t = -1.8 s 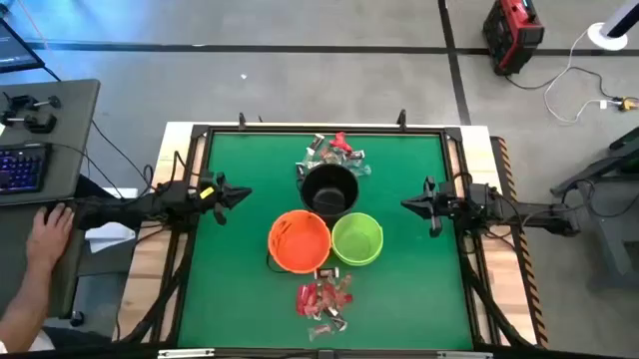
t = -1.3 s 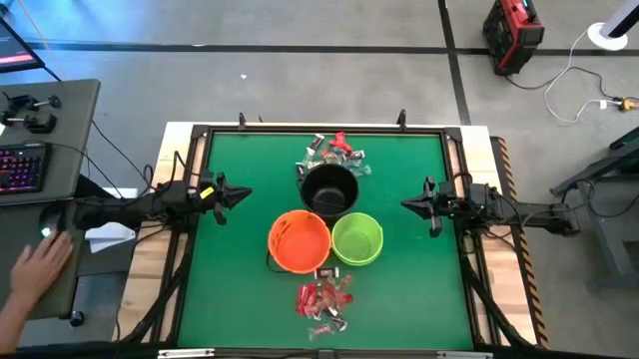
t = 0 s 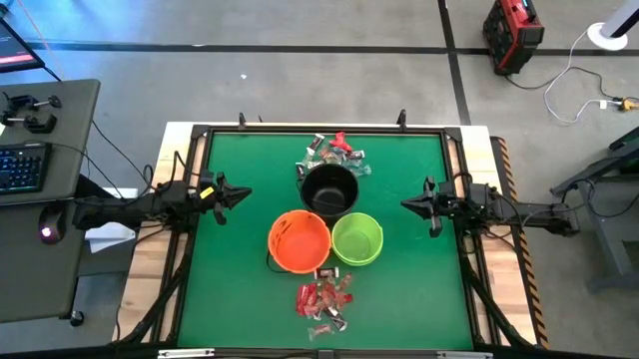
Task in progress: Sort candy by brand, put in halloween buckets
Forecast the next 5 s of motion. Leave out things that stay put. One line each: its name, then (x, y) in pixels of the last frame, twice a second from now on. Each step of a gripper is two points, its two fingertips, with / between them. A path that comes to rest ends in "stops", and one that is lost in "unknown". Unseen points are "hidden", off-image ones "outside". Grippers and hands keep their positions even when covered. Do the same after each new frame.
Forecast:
robot's right gripper: (401, 203)/(401, 203) (401, 203)/(401, 203) (401, 203)/(401, 203) (401, 203)/(401, 203) (401, 201)/(401, 201) (430, 163)/(430, 163) (436, 165)/(436, 165) (381, 272)/(380, 264) (342, 318)/(346, 307) (339, 304)/(346, 295) (337, 299)/(344, 290)

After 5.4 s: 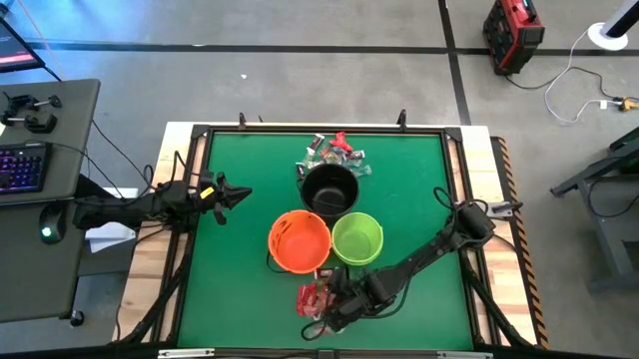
red candy in clear wrapper: hidden hidden (344, 268) (347, 253) hidden (341, 248) stops
robot's left gripper: (252, 191)/(252, 191) (252, 191)/(252, 191) (252, 191)/(252, 191) (252, 191)/(252, 191) (247, 184)/(247, 184) (278, 155)/(283, 160) (298, 150)/(305, 151) (299, 154)/(307, 155) (303, 154)/(310, 157) (307, 154)/(314, 158) (308, 157)/(315, 160)
robot's right gripper: (337, 301)/(337, 300) (354, 287)/(354, 286) (358, 236)/(358, 236) (355, 241)/(358, 238) (349, 239)/(359, 228) (381, 180)/(394, 172) (375, 178)/(384, 171) (369, 171)/(379, 167) (367, 164)/(378, 164) stops

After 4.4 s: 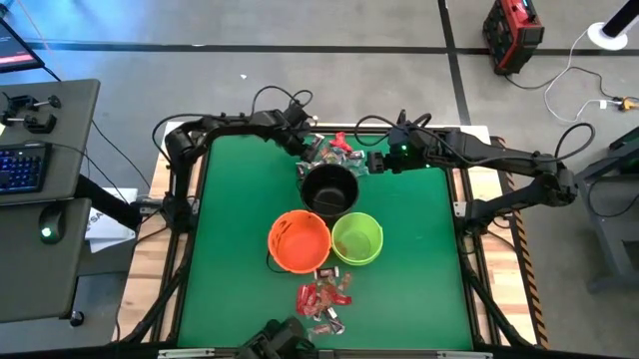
red candy in clear wrapper: (341, 248) (341, 248) (341, 248) (341, 248) (341, 248) (341, 248) (341, 248) (341, 246) (340, 241) (339, 236) (339, 234)
green candy in clear wrapper: (310, 159) (312, 157) (314, 155) (316, 153) (345, 208) (362, 243) (362, 246) (361, 246) (360, 243) (360, 239) (359, 237)
robot's left gripper: (306, 155)/(313, 159) (307, 157)/(314, 161) (304, 149)/(304, 150) (318, 154)/(318, 154) (353, 234)/(353, 234) (363, 230)/(361, 241) (318, 240)/(312, 253) (282, 215)/(281, 228) stops
robot's right gripper: (366, 163)/(376, 162) (365, 164)/(376, 162) (365, 165)/(375, 162) (373, 145)/(383, 141) (373, 147)/(383, 141) (375, 159)/(382, 151) (373, 220)/(380, 213) (355, 307)/(367, 306) (343, 276)/(355, 279) (343, 274)/(354, 277) (348, 277)/(352, 278)

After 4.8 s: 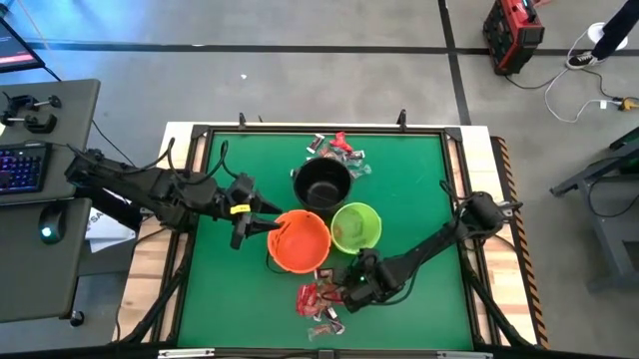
red candy in clear wrapper: (341, 281) hidden hidden hidden hidden (350, 229) stops
teal candy in clear wrapper: (362, 171) (362, 171) (362, 171) (362, 171) (362, 171) (362, 171) (362, 171) (362, 171) (364, 171) (364, 167) (362, 187)
robot's left gripper: (282, 213)/(281, 226) (282, 213)/(281, 226) (282, 212)/(281, 225) (282, 211)/(281, 223) (283, 209)/(282, 222) (285, 149)/(289, 160) (290, 125)/(296, 129) (285, 118)/(292, 122) (285, 118)/(291, 122) (281, 114)/(288, 118) (280, 109)/(287, 113)
robot's right gripper: (347, 277)/(354, 279) (352, 286)/(353, 286) (363, 247)/(363, 247) (363, 221)/(363, 221) (359, 221)/(368, 218) (370, 182)/(384, 182) (363, 153)/(374, 150) (360, 170)/(369, 166) (361, 169)/(368, 166) (372, 163)/(372, 163) (362, 188)/(362, 188)

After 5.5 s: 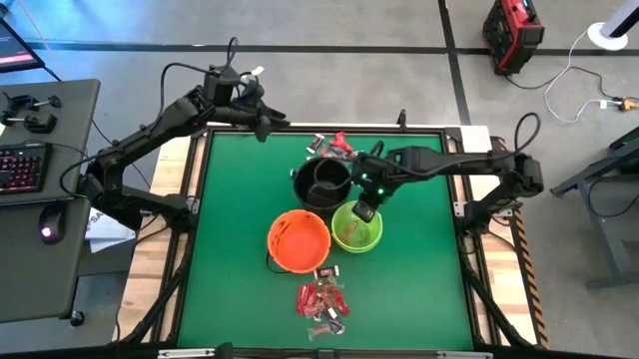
pink candy in clear wrapper: (316, 308) (316, 308) (316, 308) (316, 308) (316, 308) (316, 308) (316, 305) (319, 282) (353, 226) (354, 232) (354, 236)
robot's left gripper: (285, 117)/(289, 124) (293, 146)/(293, 152) (293, 265)/(288, 281) (303, 304)/(294, 315) (310, 305)/(302, 316) (316, 310)/(307, 321) (316, 313)/(314, 316) (320, 281)/(320, 281) (354, 222)/(354, 222) (353, 219)/(353, 233) (332, 302)/(323, 318)
robot's right gripper: (359, 208)/(360, 208) (368, 229)/(373, 218) (396, 221)/(401, 207) (398, 219)/(403, 205) (397, 216)/(403, 202) (396, 213)/(402, 199) (396, 212)/(402, 198) (395, 209)/(401, 195) (391, 203)/(399, 190) (388, 198)/(397, 186) (389, 203)/(396, 191)

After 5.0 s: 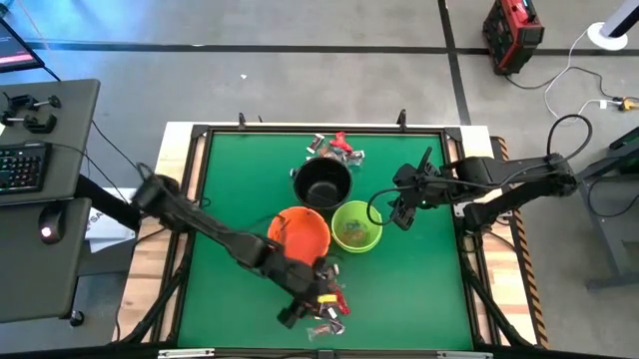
pale candy in clear wrapper: (352, 163) (352, 163) (352, 163) (352, 163) (353, 161) (358, 152) (362, 143) (360, 170) (353, 221) (353, 231) (353, 231)
robot's left gripper: (332, 302)/(323, 318) (336, 301)/(325, 315) (300, 152)/(305, 168) (286, 108)/(291, 116) (281, 111)/(286, 116) (283, 106)/(287, 111) (283, 104)/(288, 107) (284, 104)/(288, 108) (286, 109)/(288, 115) (287, 113)/(289, 119) (305, 116)/(311, 122)
robot's right gripper: (389, 203)/(396, 191) (389, 203)/(396, 191) (377, 178)/(387, 170) (364, 160)/(372, 153) (359, 165)/(362, 155) (356, 165)/(356, 156) (366, 163)/(366, 162) (367, 196)/(367, 196) (361, 222)/(362, 220) (360, 223)/(365, 212) (366, 209)/(371, 196)

